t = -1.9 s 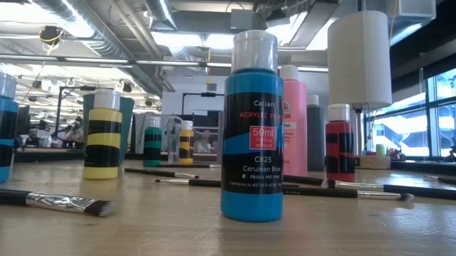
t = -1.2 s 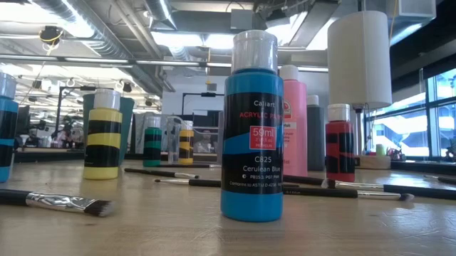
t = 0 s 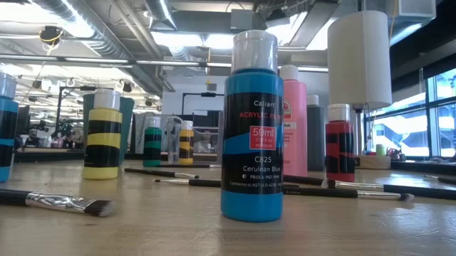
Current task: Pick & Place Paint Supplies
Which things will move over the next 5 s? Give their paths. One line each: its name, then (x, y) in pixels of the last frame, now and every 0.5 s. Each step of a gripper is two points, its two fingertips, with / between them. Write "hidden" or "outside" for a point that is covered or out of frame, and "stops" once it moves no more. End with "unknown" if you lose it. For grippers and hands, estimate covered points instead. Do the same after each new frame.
robot's right gripper: outside outside outside outside outside outside outside (246, 29)/(251, 34) (248, 66)/(253, 69) (246, 82)/(250, 85) (240, 91)/(245, 93)

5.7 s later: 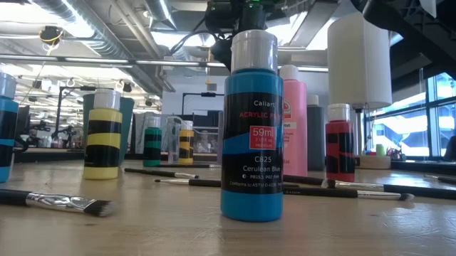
clear plastic bin: (212, 141) (212, 141) (212, 141) (208, 141) (203, 141) stops
robot's right gripper: (237, 94)/(242, 96) (232, 109)/(237, 110) (227, 115)/(233, 116) (213, 110)/(219, 113) (219, 121)/(225, 123) (219, 125)/(224, 127) (218, 126)/(225, 128) (214, 125)/(223, 127) (216, 117)/(227, 121) (222, 60)/(233, 69) outside

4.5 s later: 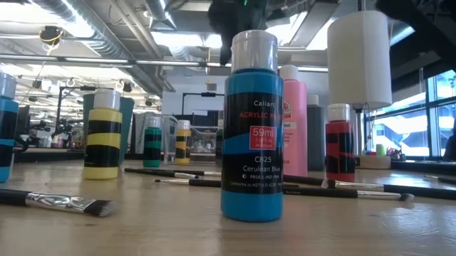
robot's left gripper: outside outside outside outside (207, 82)/(191, 73) (215, 113)/(206, 110) (222, 123)/(222, 122) (226, 151)/(228, 154) (231, 155)/(233, 158) (231, 156)/(229, 159) (231, 158)/(230, 161)
robot's right gripper: (222, 60)/(233, 69) outside outside outside outside outside outside outside outside outside outside

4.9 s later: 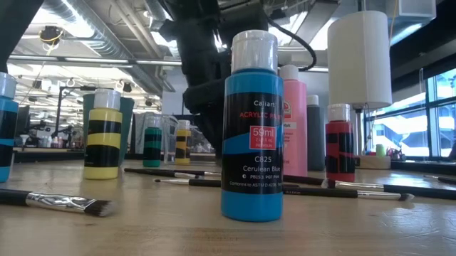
robot's left gripper: (230, 158)/(230, 161) (231, 158)/(230, 161) (230, 164)/(229, 168) (231, 174)/(231, 180) (229, 177)/(229, 182) (228, 177)/(228, 180) (228, 176)/(228, 178) (226, 176)/(227, 178) (225, 177)/(226, 178) (225, 184)/(225, 188) (229, 176)/(229, 180)

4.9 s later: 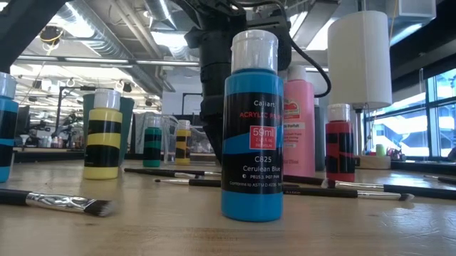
black-handled paintbrush: (184, 172) (184, 172) (184, 172) (184, 172) (184, 172) (184, 172) (184, 172) (184, 171) (184, 166) (188, 144) (188, 89)
robot's left gripper: (229, 176)/(229, 180) (225, 176)/(225, 180) (223, 177)/(223, 180) (226, 177)/(226, 180) (227, 177)/(227, 179) (227, 177)/(228, 179) (228, 177)/(228, 178) (228, 178)/(228, 178) (228, 176)/(228, 176) (231, 148)/(231, 148) (219, 98)/(219, 98)

